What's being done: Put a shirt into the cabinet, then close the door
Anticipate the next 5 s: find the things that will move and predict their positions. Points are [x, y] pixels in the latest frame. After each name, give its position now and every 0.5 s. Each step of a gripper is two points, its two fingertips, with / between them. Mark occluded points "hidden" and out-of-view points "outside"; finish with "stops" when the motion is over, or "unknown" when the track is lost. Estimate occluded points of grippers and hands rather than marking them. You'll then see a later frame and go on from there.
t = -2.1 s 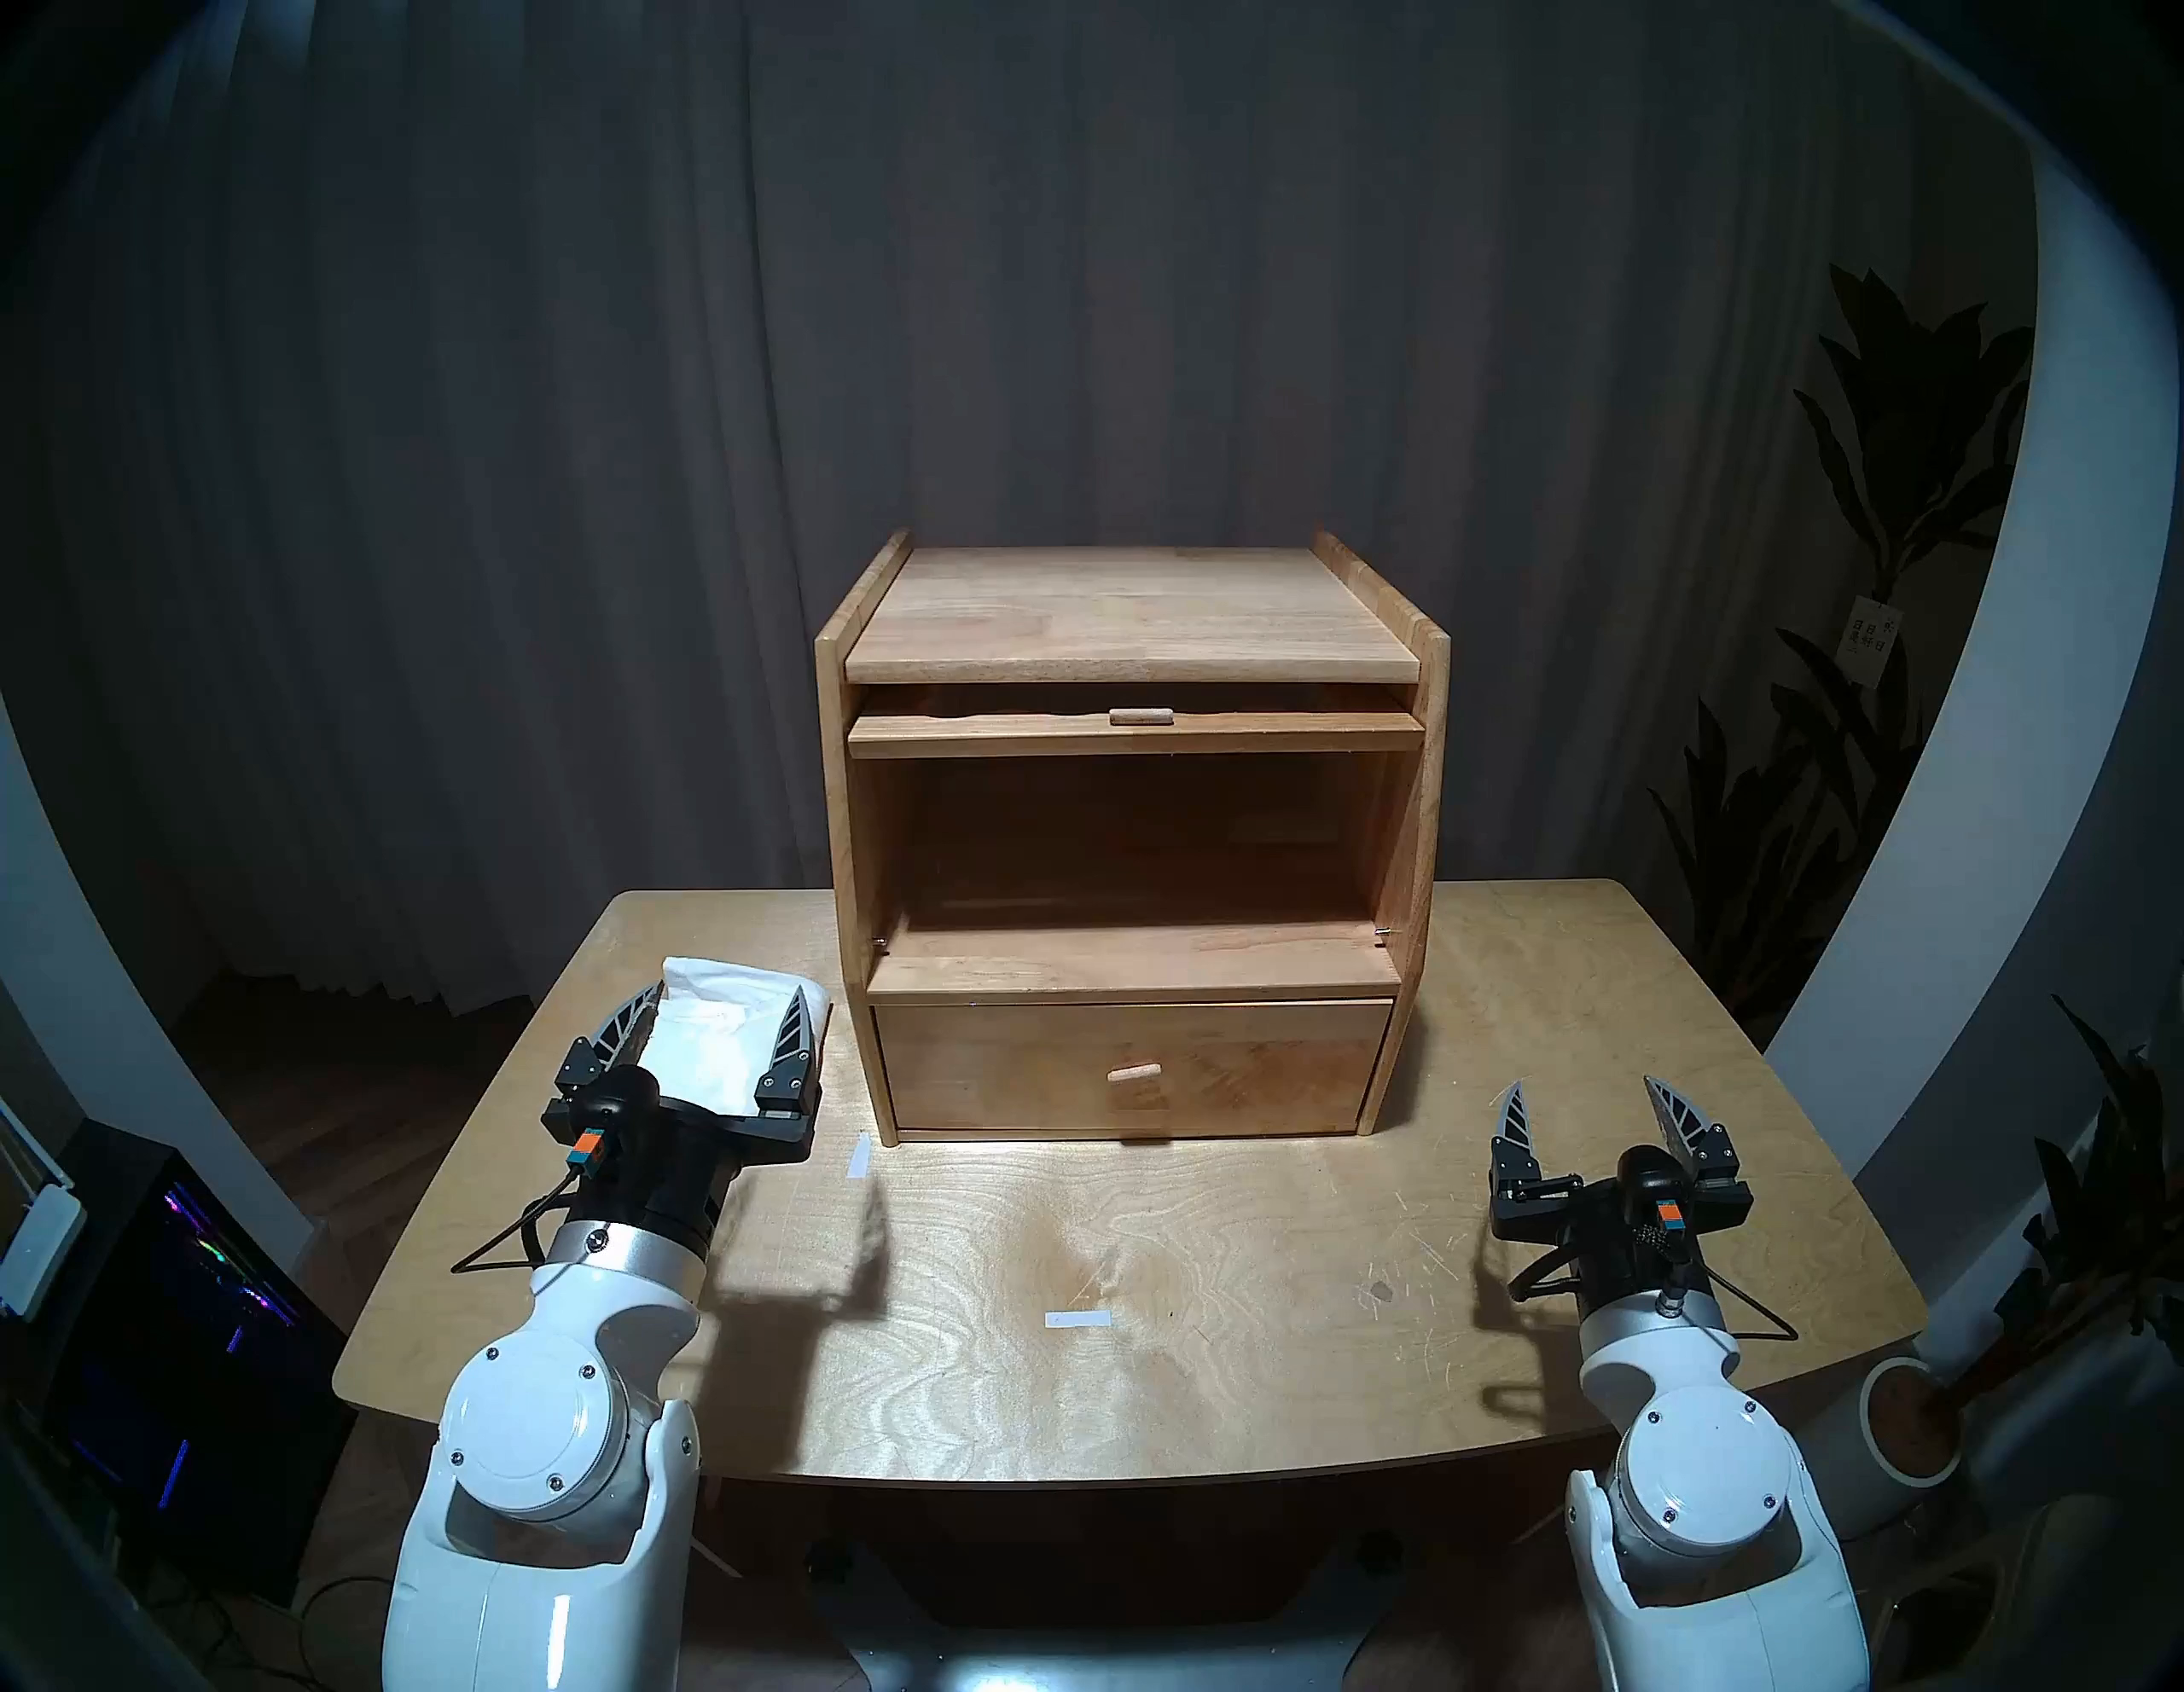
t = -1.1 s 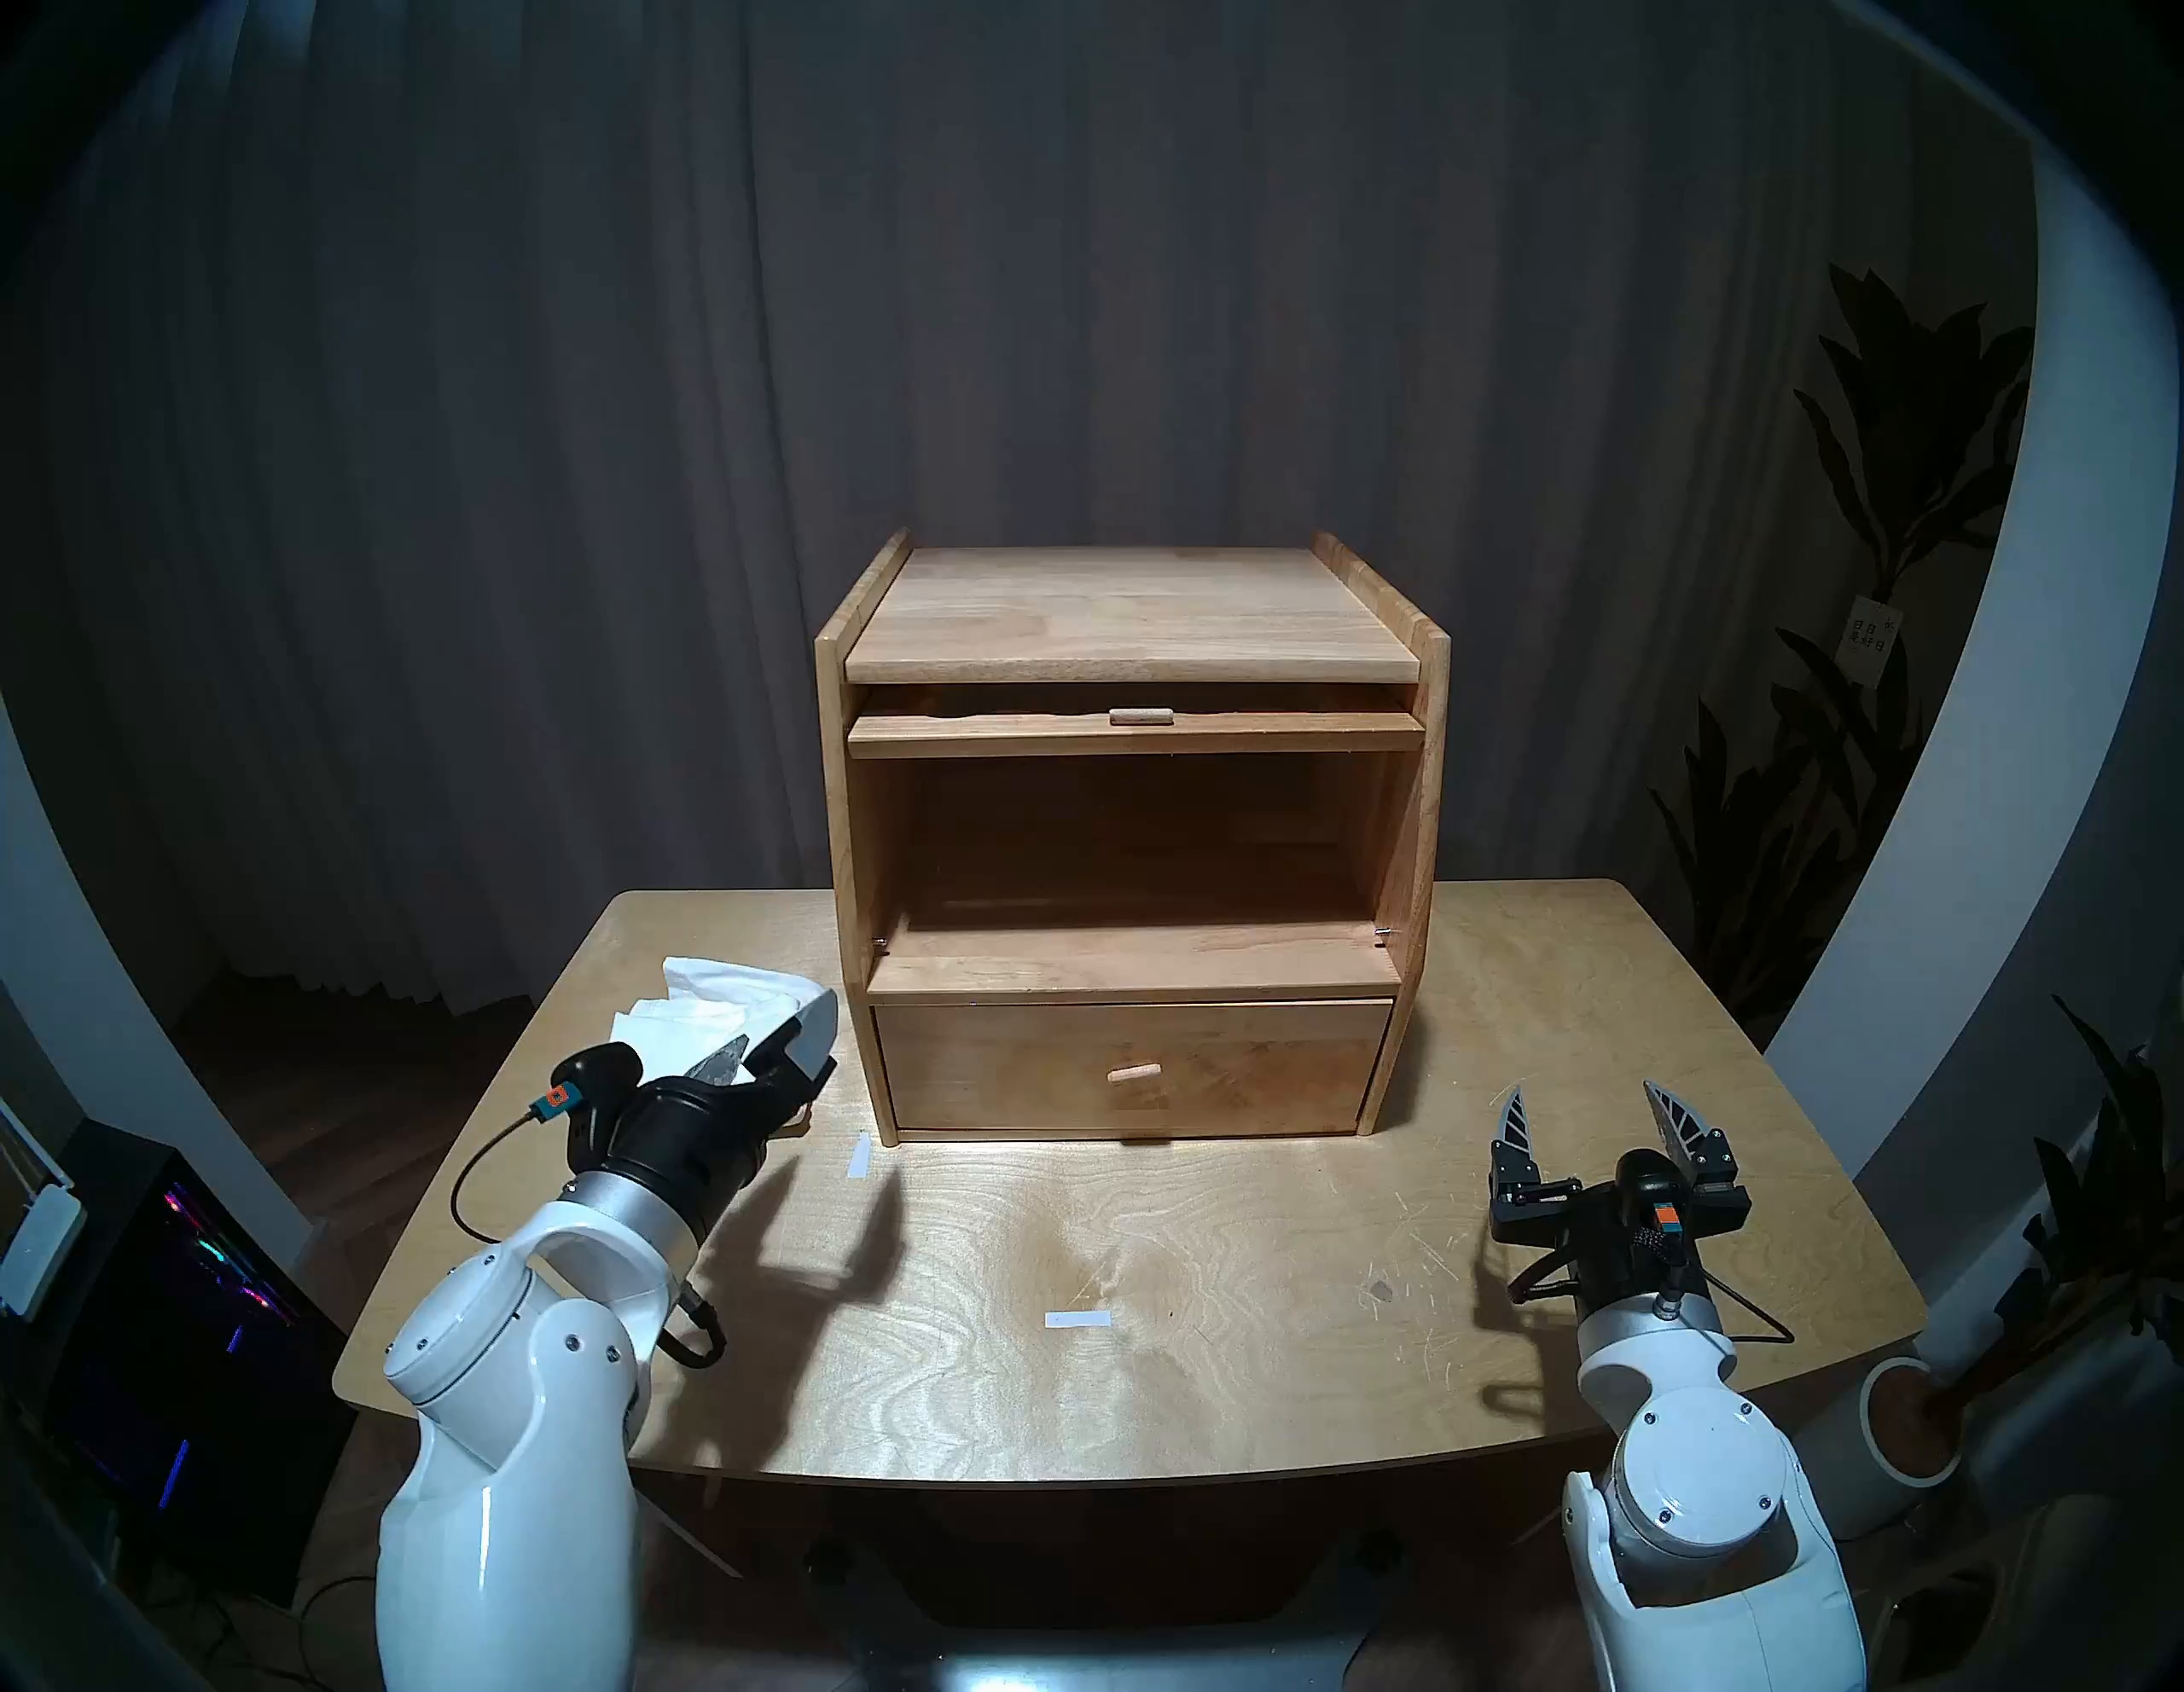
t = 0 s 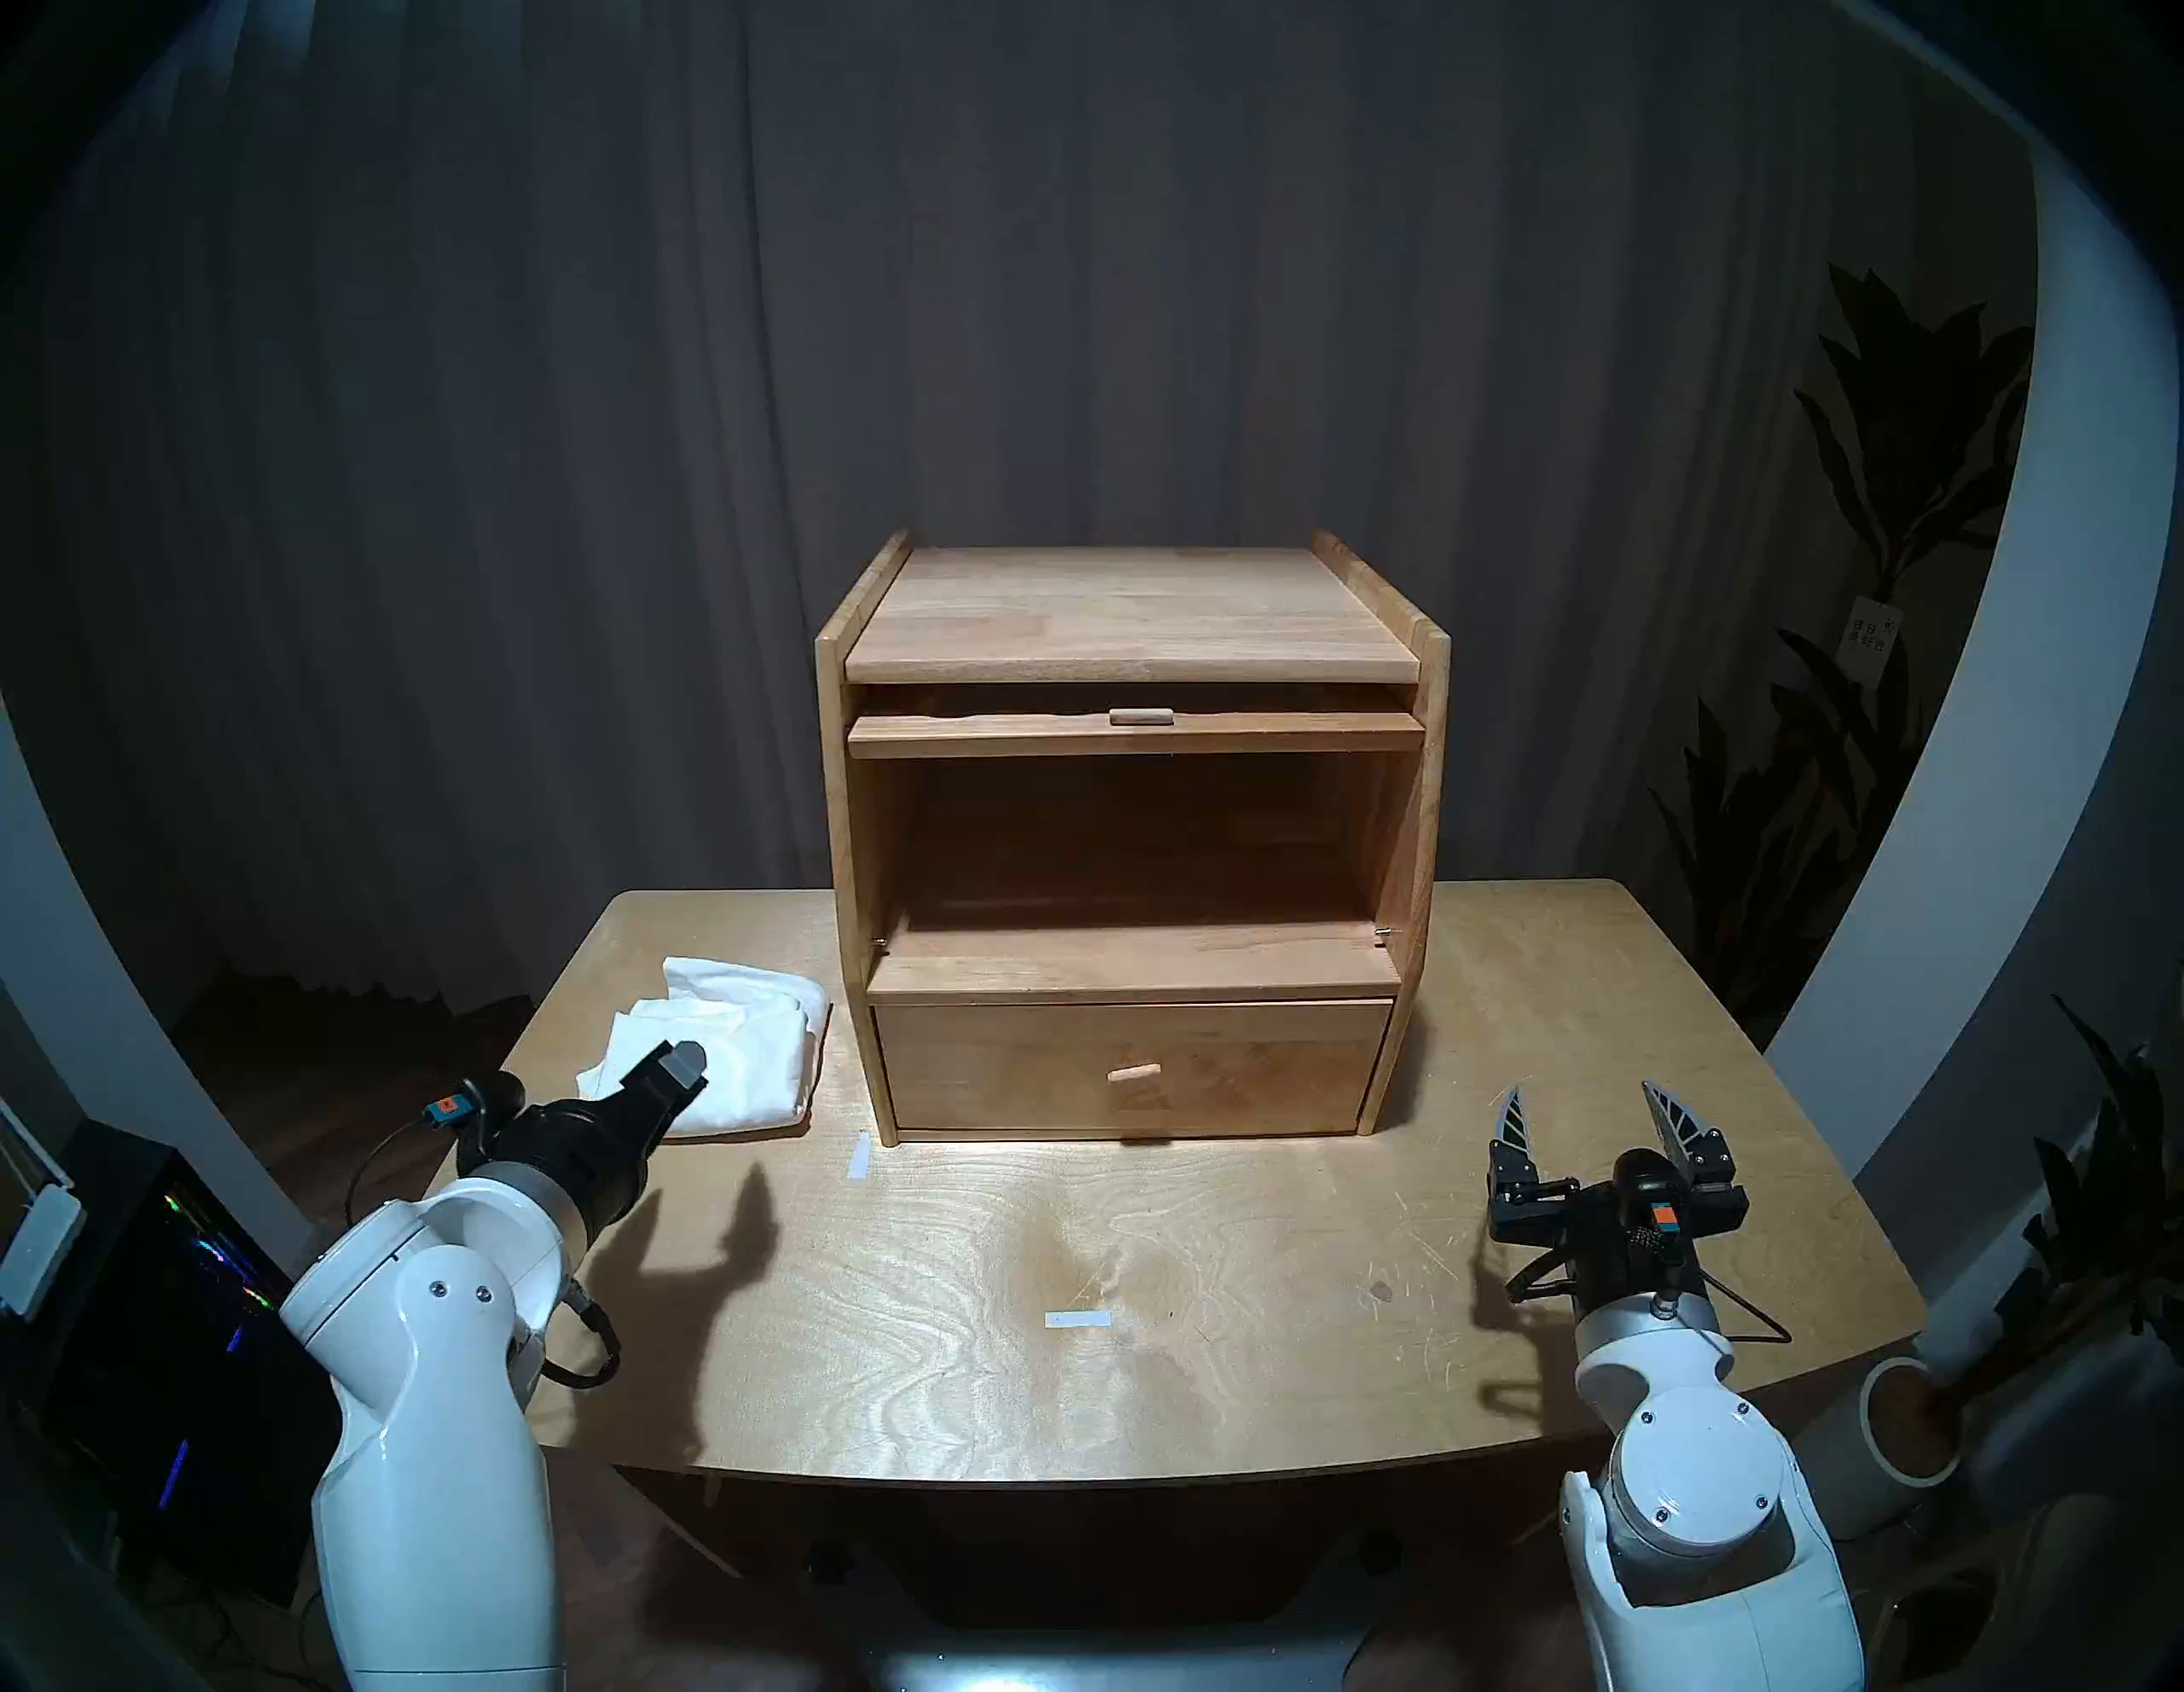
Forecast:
folded white shirt: [706, 1047] [708, 1046] [709, 1045] [697, 1043] [647, 1035] [573, 999] [471, 929] [379, 878] [341, 886] [384, 839] [549, 834]
robot's left gripper: [625, 1120]/[697, 1055] [669, 1181]/[747, 1116] [684, 1179]/[743, 1101] [727, 1131]/[754, 1047] [633, 1086]/[634, 1083] [619, 1001]/[621, 998] [499, 889]/[500, 886] [406, 876]/[408, 873] [353, 880]/[355, 878] [420, 840]/[423, 838] [579, 851]/[583, 850]

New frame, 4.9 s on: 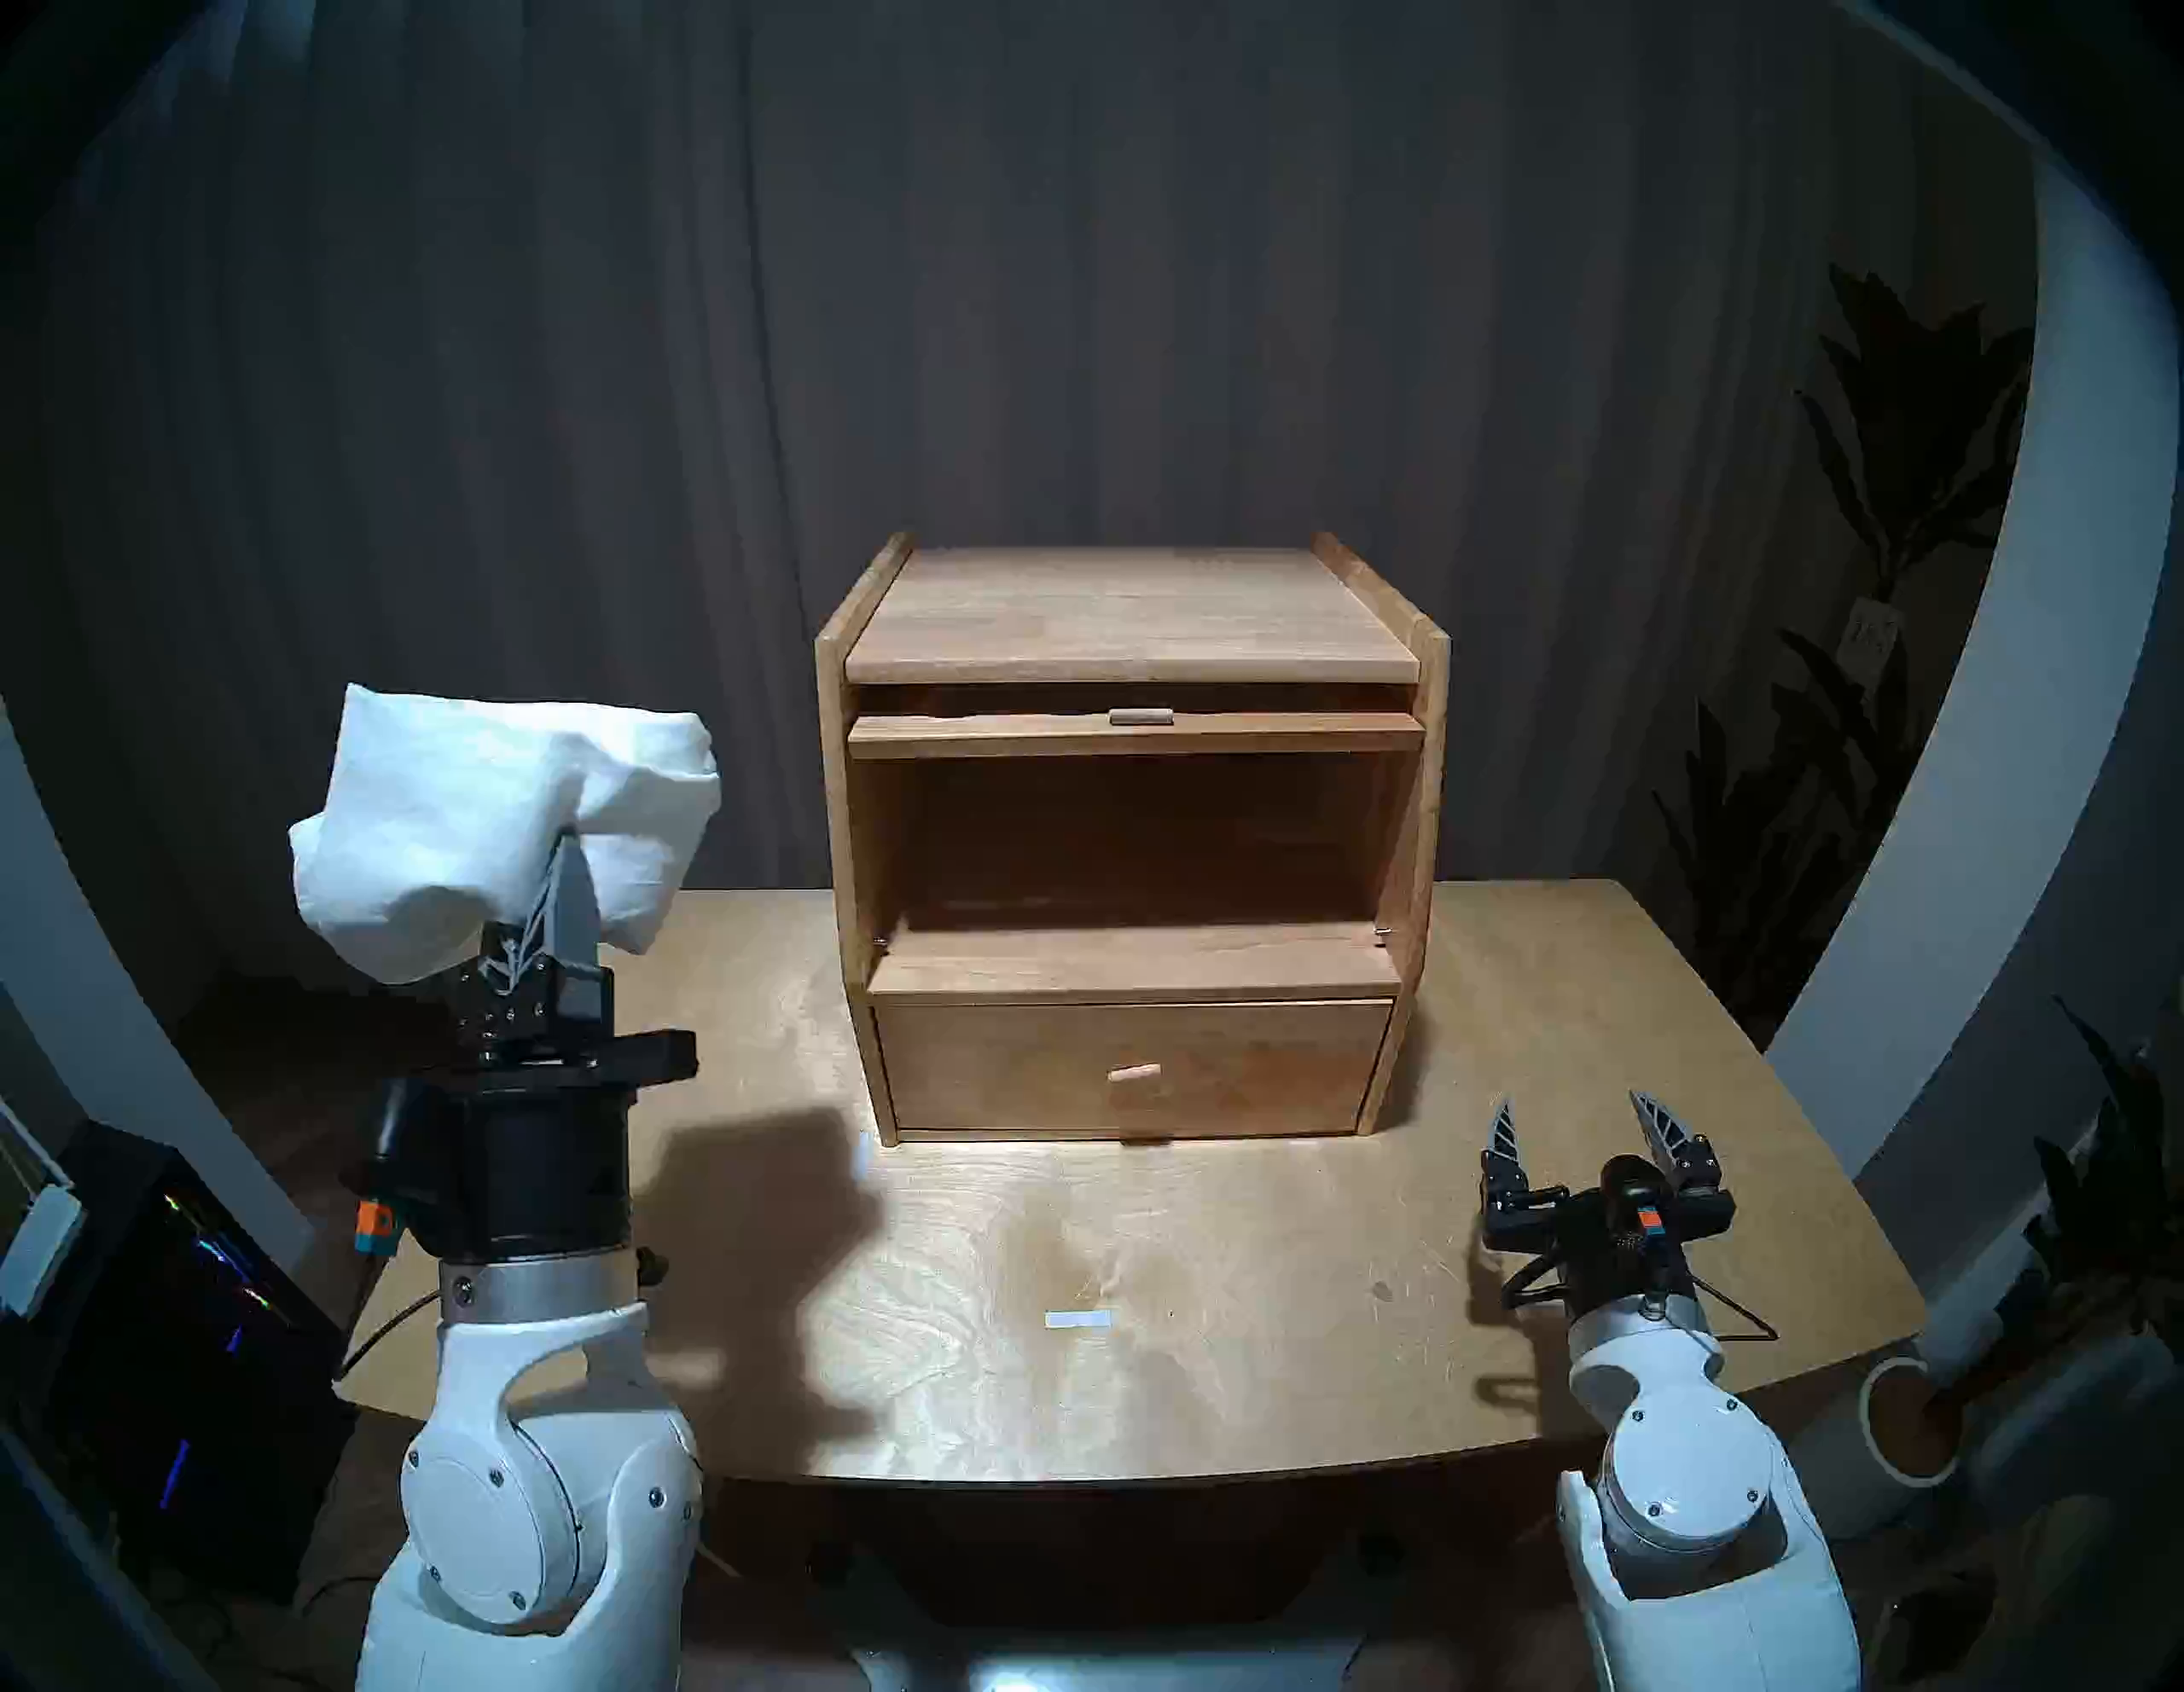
folded white shirt: [502, 826] [738, 869] [974, 912] [1112, 923] [1102, 886] [1083, 860] [1061, 847] [1060, 839] stops
robot's left gripper: [551, 847]/[555, 847] [764, 927]/[769, 928] [1114, 1114]/[1118, 1119] [1172, 1003]/[1177, 1007] [1163, 935]/[1167, 938] [1112, 894]/[1116, 896] [1090, 863]/[1094, 865] [1086, 830]/[1089, 831] [1071, 821]/[1075, 822] [1075, 829]/[1078, 829] [1032, 828]/[1035, 828]

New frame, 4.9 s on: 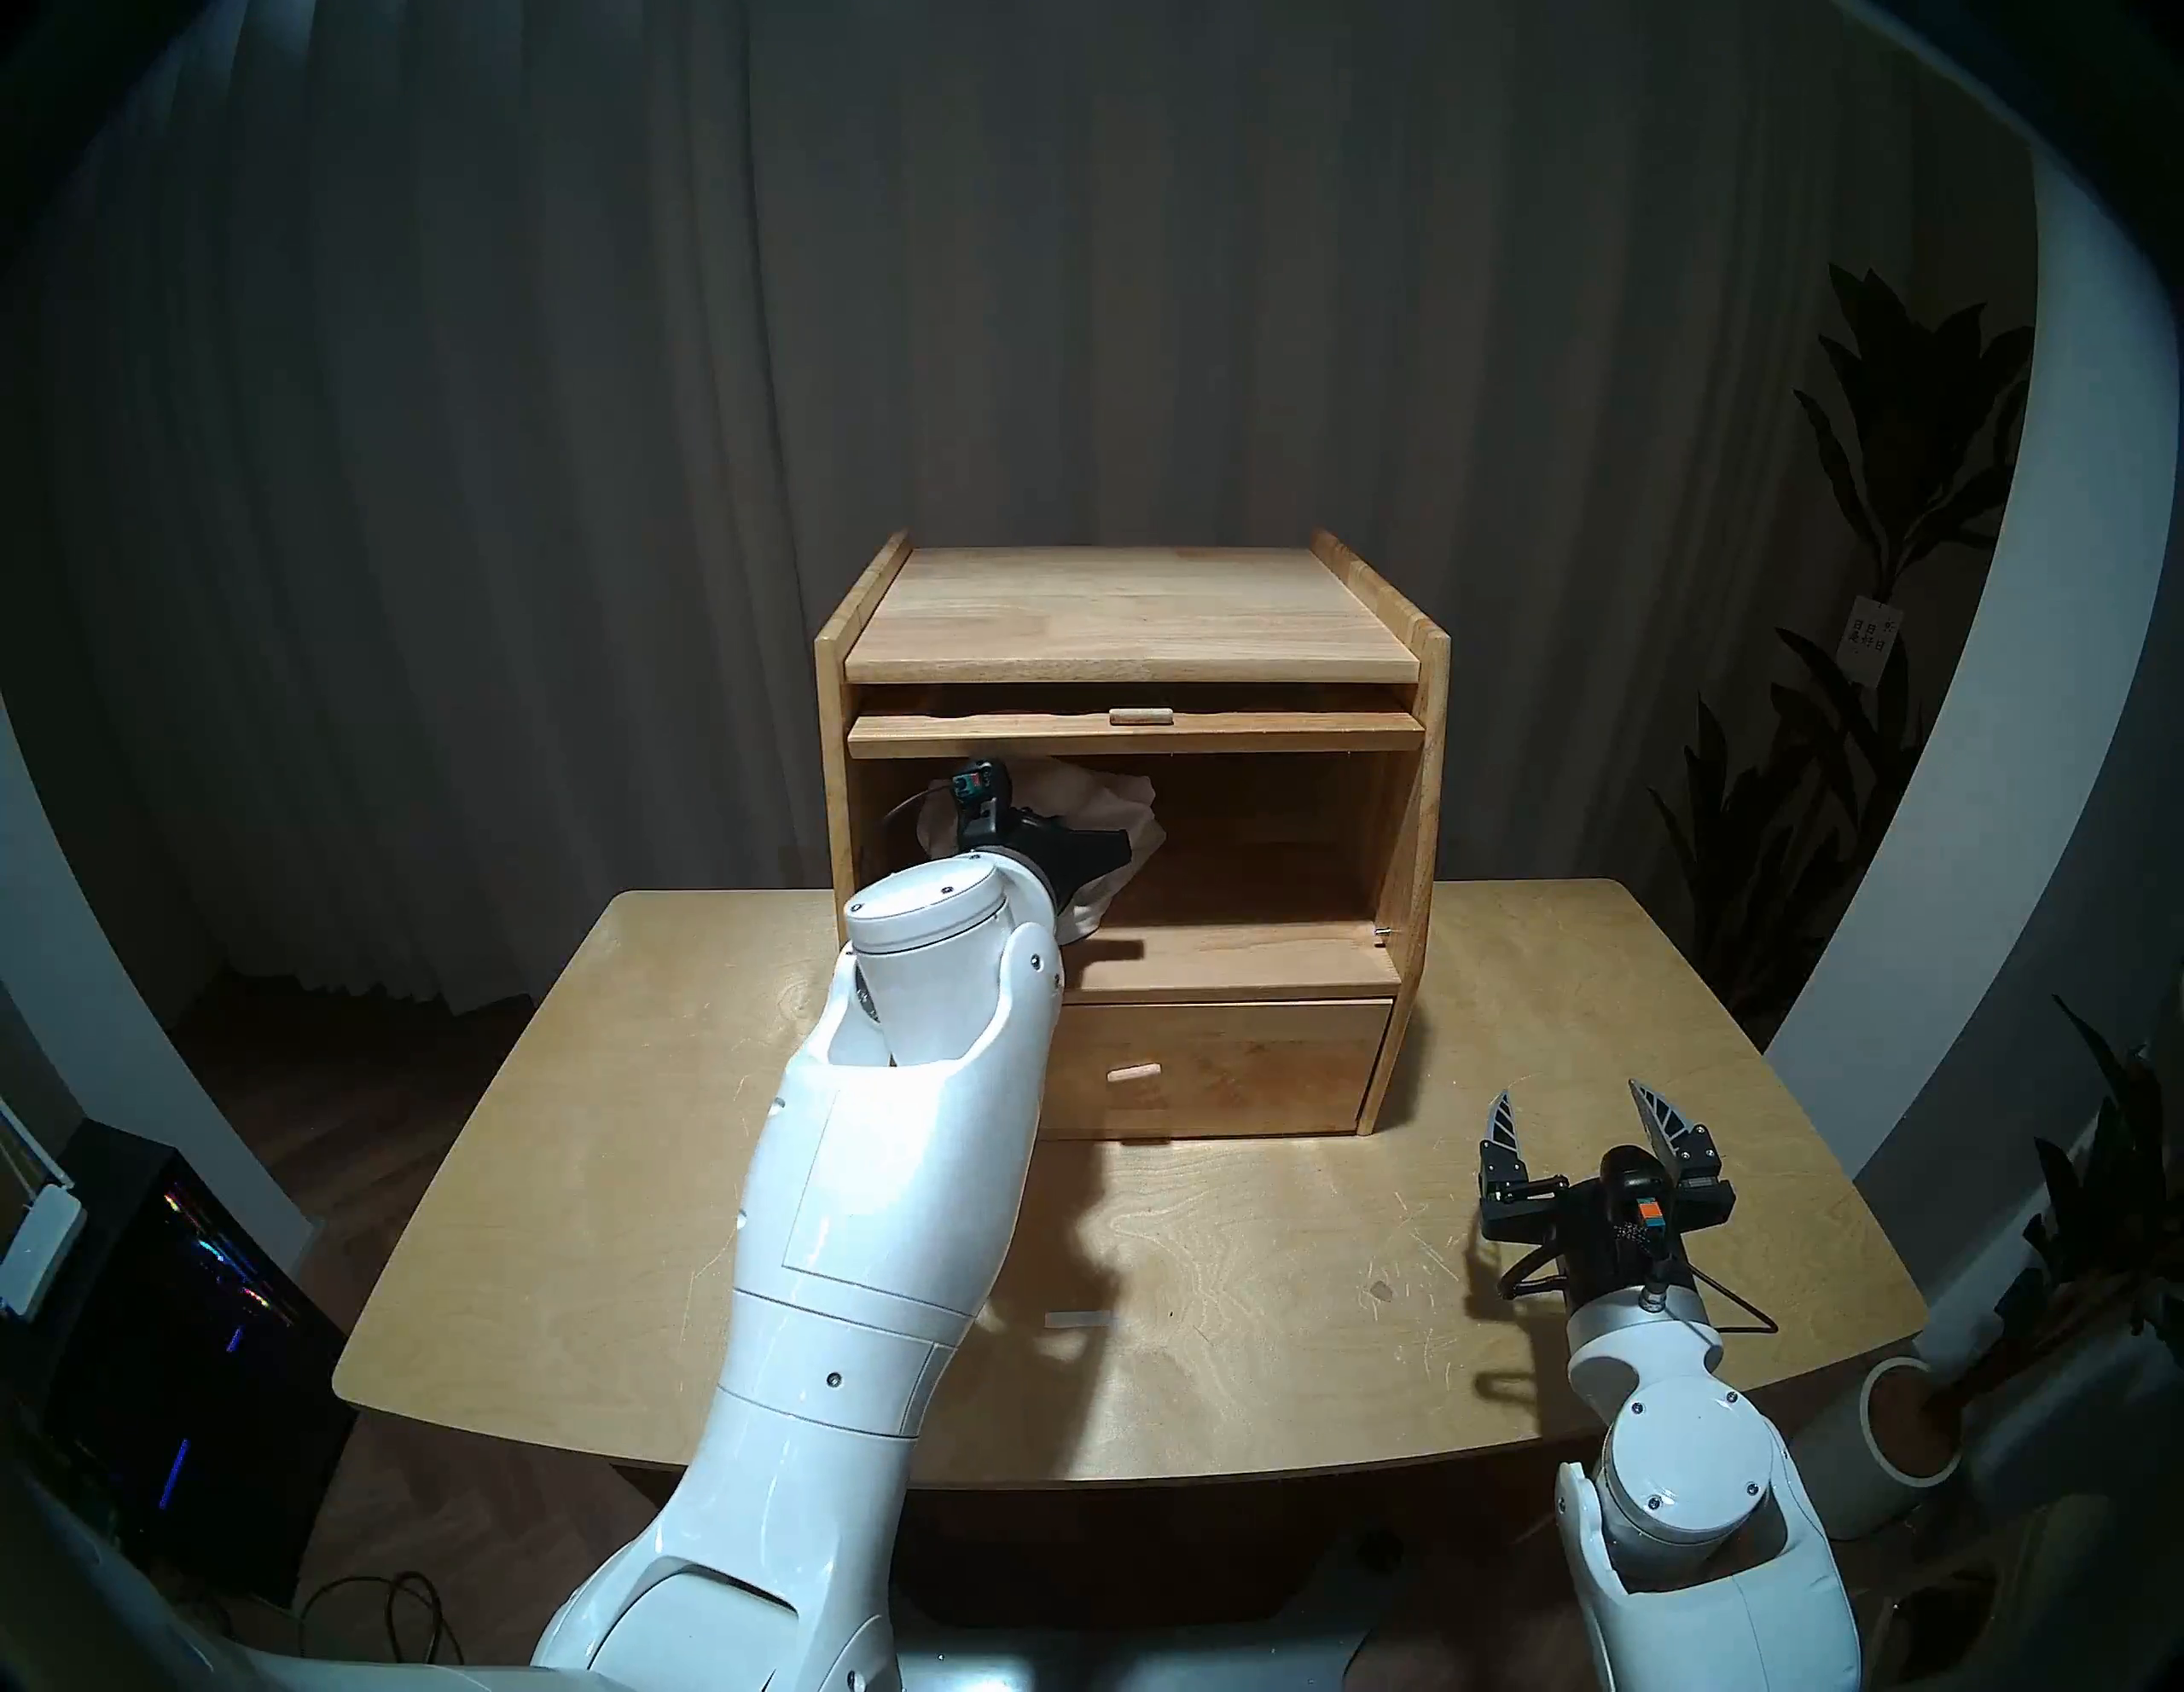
folded white shirt: [1041, 843] [1055, 837] [1088, 828] [1126, 819] [1115, 804] [1102, 796] stops
robot's left gripper: [1045, 826]/[1048, 826] [1066, 849]/[1069, 849] [1123, 794]/[1126, 794] [1157, 814]/[1160, 814] [1135, 792]/[1138, 793] [1101, 787]/[1195, 798] [1084, 785]/[1182, 794] [1059, 853]/[1158, 864] [905, 782]/[1012, 790] [768, 747]/[886, 756] [653, 855]/[774, 869]
robot's right gripper: [1622, 1082]/[1505, 1090] [1623, 1081]/[1505, 1089] [1623, 1081]/[1505, 1089] [1623, 1081]/[1505, 1088] [1625, 1080]/[1508, 1088] [1629, 1088]/[1510, 1095] [1628, 1089]/[1509, 1096] [1625, 1094]/[1507, 1101] [1623, 1097]/[1505, 1104] [1622, 1094]/[1505, 1100] [1673, 983]/[1550, 1012]

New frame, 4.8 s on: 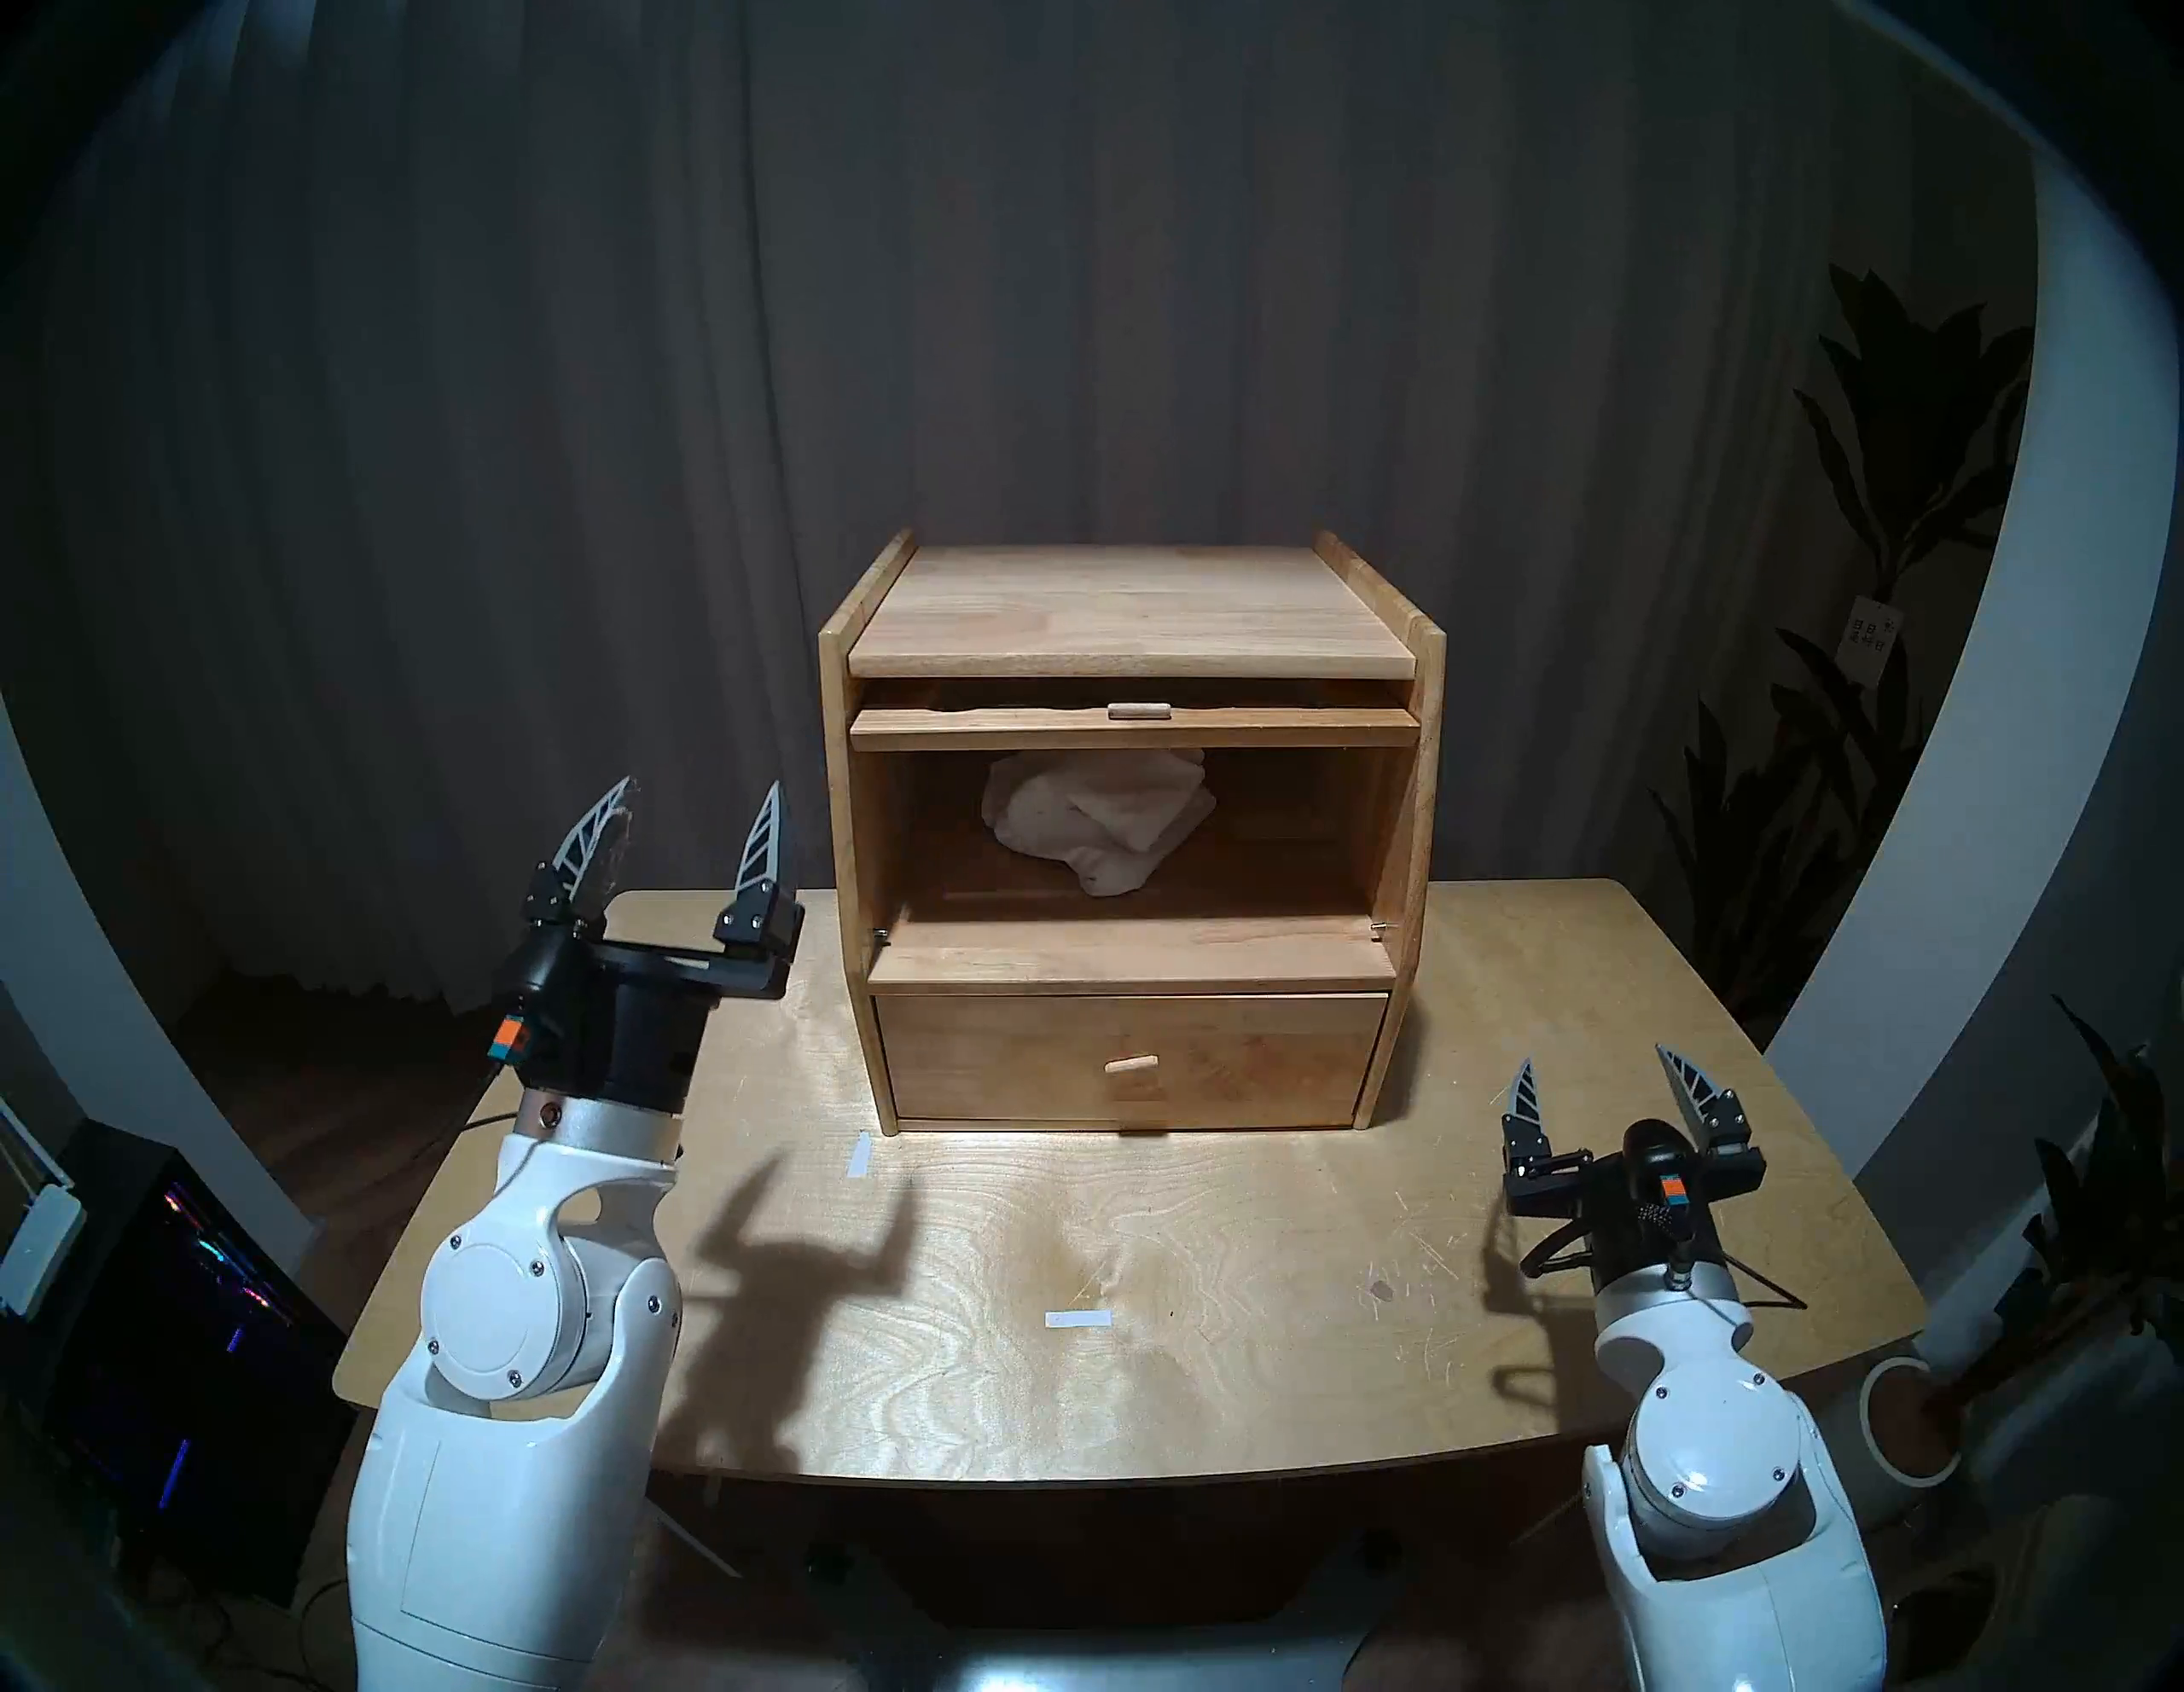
robot's left gripper: [641, 788]/[768, 797] [649, 852]/[767, 870] [610, 771]/[731, 794] [604, 793]/[717, 817] [599, 794]/[709, 815] [639, 789]/[747, 814] stops
robot's right gripper: [1651, 1045]/[1530, 1058] [1620, 905]/[1504, 962] [1472, 828]/[1397, 925] [1362, 810]/[1321, 920] [1344, 733]/[1308, 848] [1325, 702]/[1278, 812] [1271, 727]/[1230, 837] [1298, 708]/[1270, 832] [1379, 703]/[1350, 811] [1270, 688]/[1242, 792] [1288, 698]/[1260, 798]

